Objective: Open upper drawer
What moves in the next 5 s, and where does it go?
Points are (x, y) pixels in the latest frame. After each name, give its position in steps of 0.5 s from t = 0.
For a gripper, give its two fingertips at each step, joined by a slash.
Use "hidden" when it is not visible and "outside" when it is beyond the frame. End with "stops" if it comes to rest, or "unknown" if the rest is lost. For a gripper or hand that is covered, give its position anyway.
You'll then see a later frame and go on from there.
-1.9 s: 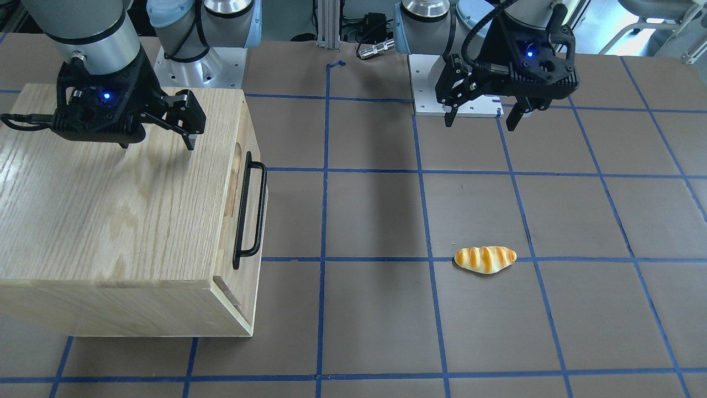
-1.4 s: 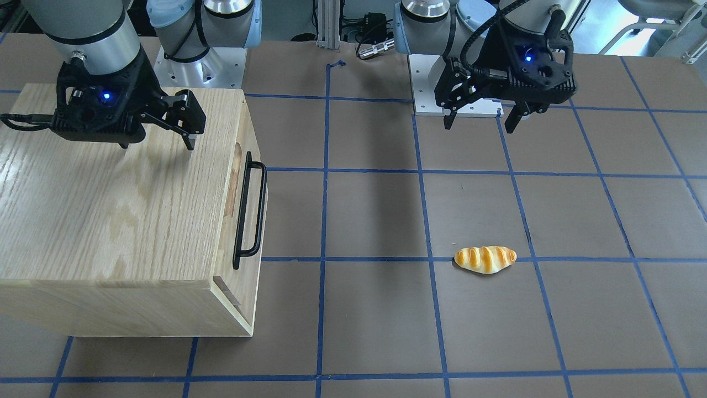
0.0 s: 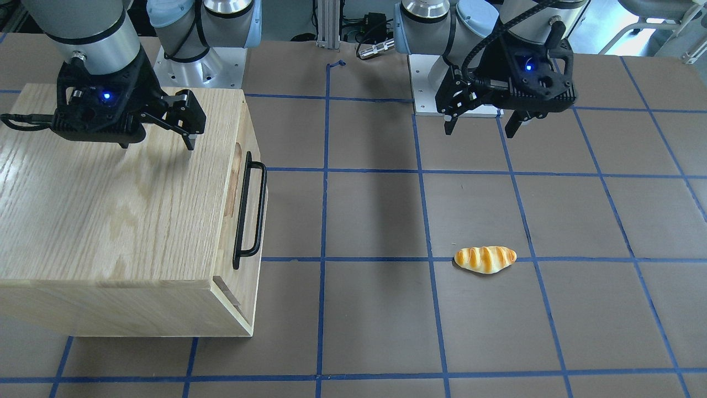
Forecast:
robot's left gripper: (505, 134)/(450, 131) (505, 135)/(450, 133) (502, 136)/(447, 133) (443, 170)/(392, 166) (359, 197)/(308, 191) (321, 211)/(271, 203) (305, 210)/(254, 201) (302, 212)/(252, 204) (294, 211)/(245, 202) (296, 210)/(247, 201) (302, 213)/(254, 204)

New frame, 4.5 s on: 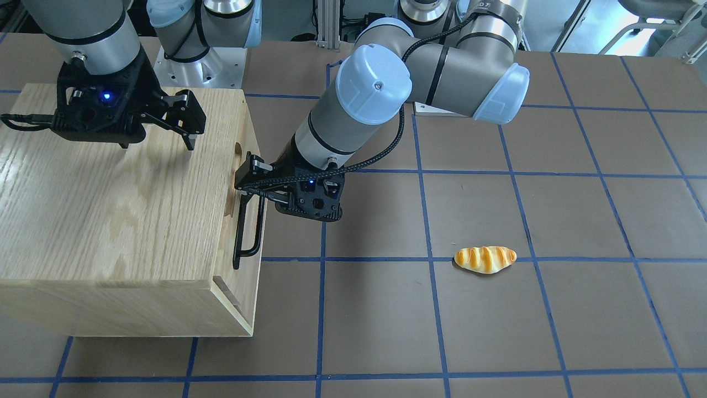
wooden upper drawer with black handle: (135, 206) (135, 206) (135, 206) (140, 206) (152, 206) (166, 206) (180, 206) (204, 206) (219, 206) (233, 206) (246, 206)
robot's left gripper: (296, 211)/(247, 201) (302, 212)/(253, 203) (303, 217)/(255, 209) (308, 220)/(261, 211) (319, 222)/(272, 213) (330, 222)/(283, 213) (348, 223)/(301, 215) (369, 218)/(323, 212) (391, 214)/(346, 208) (403, 211)/(359, 206) (412, 210)/(368, 206)

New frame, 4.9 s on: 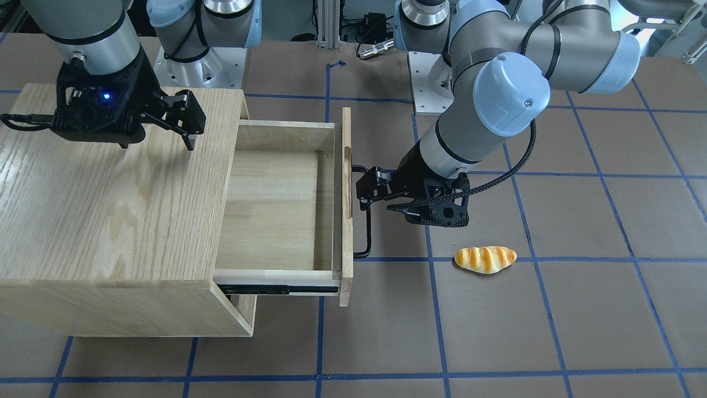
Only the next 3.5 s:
robot's left gripper: (409, 210)/(365, 206) (418, 208)/(375, 206) (428, 200)/(384, 198) (476, 176)/(430, 176) (523, 134)/(470, 136) (528, 128)/(472, 129) (534, 134)/(477, 135) (533, 137)/(476, 136)

